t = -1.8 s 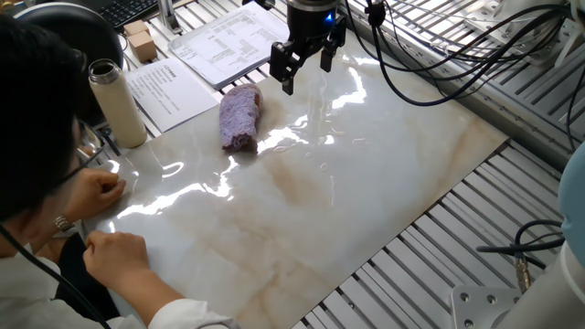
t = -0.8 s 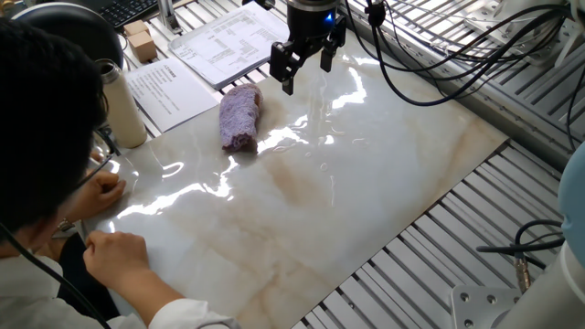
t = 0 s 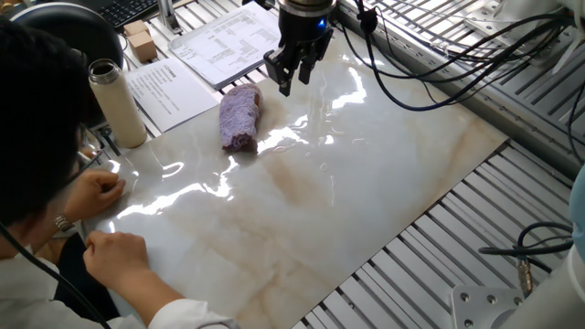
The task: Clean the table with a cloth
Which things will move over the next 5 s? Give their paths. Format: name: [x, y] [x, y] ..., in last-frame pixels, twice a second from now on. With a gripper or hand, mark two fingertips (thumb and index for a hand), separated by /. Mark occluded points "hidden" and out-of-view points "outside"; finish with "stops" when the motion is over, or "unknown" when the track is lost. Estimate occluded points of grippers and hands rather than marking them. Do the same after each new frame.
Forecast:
purple cloth: [240, 118] [240, 118] [240, 118] [240, 118] [240, 118] [240, 118] [240, 118] [240, 118] [240, 118] [240, 118] [216, 143]
hand on the right: [89, 244]/[94, 235] [89, 245]/[94, 236] [89, 245]/[94, 236] [91, 240]/[98, 229] [144, 204]/[153, 194] [152, 201]/[161, 191] [159, 198]/[167, 188] [187, 176]/[203, 167] [226, 143]/[245, 135] [218, 129]/[245, 120] [205, 161]/[225, 149]
gripper: [285, 93]/[303, 82] [279, 92]/[297, 82] [275, 91]/[293, 80] [274, 91]/[291, 80] [274, 93]/[295, 80] [263, 96]/[285, 84] [263, 93]/[284, 81] [254, 95]/[276, 83] [248, 97]/[270, 85] [238, 102]/[260, 91] [230, 105]/[252, 94]

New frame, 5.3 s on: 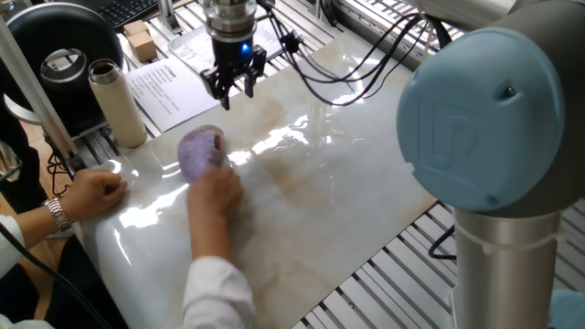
purple cloth: [202, 158] [202, 159] [209, 221] [214, 221] [213, 223] [213, 233] [230, 258] [264, 271] [349, 245] [350, 238] [356, 232]
hand on the left: [127, 183]/[120, 179] [126, 183]/[120, 179] [126, 183]/[120, 179] [112, 192]/[104, 184] [58, 227]/[47, 206] outside outside outside outside outside outside
hand on the right: [197, 181]/[213, 167] [190, 177]/[215, 158] [218, 241]/[227, 212] [218, 239]/[240, 216] [202, 239]/[222, 209] [211, 243]/[226, 220] [233, 279]/[252, 252] [266, 297]/[289, 274] [326, 254]/[358, 256] [324, 251]/[362, 252] [331, 253]/[362, 253]
gripper: [227, 107]/[249, 96] [210, 114]/[233, 105] [190, 122]/[217, 113] [183, 131]/[210, 123] [190, 142]/[217, 132] [187, 160]/[214, 150] [190, 175]/[218, 163] [202, 186]/[230, 172] [211, 211]/[241, 194] [231, 208]/[258, 188] [231, 205]/[257, 186]

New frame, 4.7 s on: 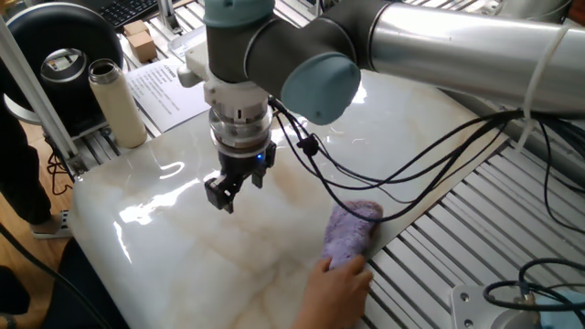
purple cloth: [350, 238] [360, 228] [374, 199] [380, 187] [391, 183] [414, 166] [425, 152] [419, 148] [391, 127] [341, 92] [321, 78]
hand on the right: [325, 260]/[358, 258] [335, 249]/[364, 249] [356, 219]/[385, 219] [368, 206]/[395, 208] [378, 200]/[404, 202] [397, 183]/[426, 181] [415, 170]/[444, 172] [414, 165]/[438, 168] [376, 140]/[395, 135] [310, 99]/[324, 94] [245, 125]/[258, 122]
gripper: [231, 208]/[258, 186] [239, 201]/[265, 182] [274, 185]/[297, 164] [288, 171]/[310, 152] [312, 155]/[332, 135] [335, 148]/[359, 125] [358, 145]/[379, 124] [390, 131]/[408, 109] [410, 128]/[428, 106] [401, 132]/[418, 111] [388, 122]/[404, 102]

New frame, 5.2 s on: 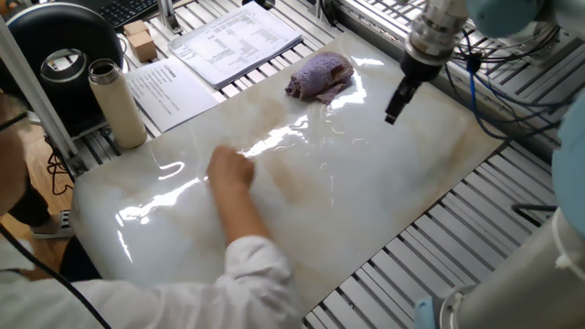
purple cloth: [321, 78] [321, 78] [321, 78] [320, 78] [306, 86] [271, 111] [271, 111] [271, 111] [270, 111] [272, 111] [283, 108]
hand on the right: [219, 154]/[233, 151] [192, 179]/[201, 172] [203, 148]/[215, 140] [302, 83]/[315, 66] [291, 87]/[305, 76] [230, 136]/[243, 128] [122, 234]/[131, 223] [126, 241]/[134, 231] stops
gripper: [389, 121]/[404, 101] [392, 118]/[405, 99] [371, 105]/[383, 87] [359, 99]/[371, 81] [330, 86]/[340, 67] [315, 87]/[327, 69] [273, 93]/[297, 74] [255, 93]/[275, 71] [248, 101]/[266, 80] [261, 99]/[261, 98] [274, 97]/[274, 97]

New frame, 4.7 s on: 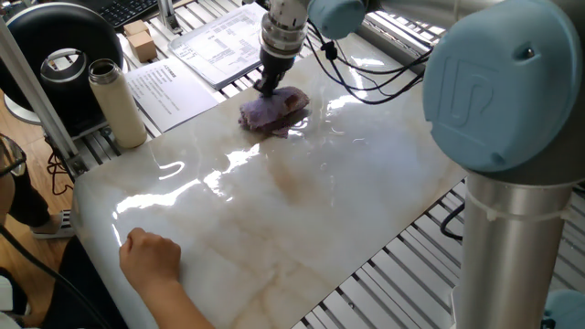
purple cloth: [273, 111] [289, 106] [295, 98] [290, 94] [287, 103] [289, 114] [306, 123] [325, 125] [335, 130] [346, 143] [357, 154]
gripper: [267, 99]/[267, 98] [281, 95]/[281, 95] [287, 81]/[287, 81] [277, 81]/[277, 80] [274, 89]/[275, 88] [280, 101]/[281, 101] [299, 112]/[299, 111] [319, 111]/[319, 110] [322, 116]/[323, 115] [338, 131]/[338, 130] [352, 143]/[352, 143]

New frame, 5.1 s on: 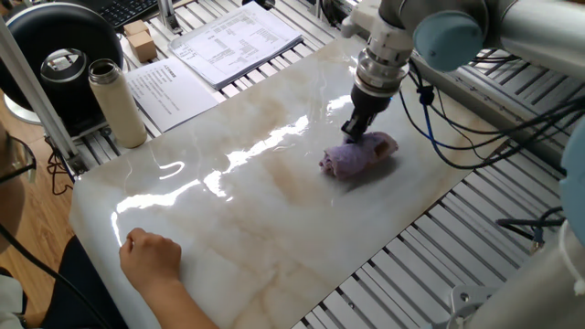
purple cloth: [358, 154] [351, 143] [336, 129] [331, 124] [322, 109] [312, 101] [312, 105] [331, 119] [350, 129] [361, 133] [359, 134]
gripper: [352, 144]/[353, 143] [343, 129]/[343, 129] [325, 111]/[325, 111] [319, 106]/[319, 105] [314, 95]/[314, 94] [300, 84]/[300, 84] [298, 87]/[299, 87] [319, 102]/[320, 101] [341, 114]/[341, 113] [354, 117]/[354, 117] [353, 116]/[353, 116]

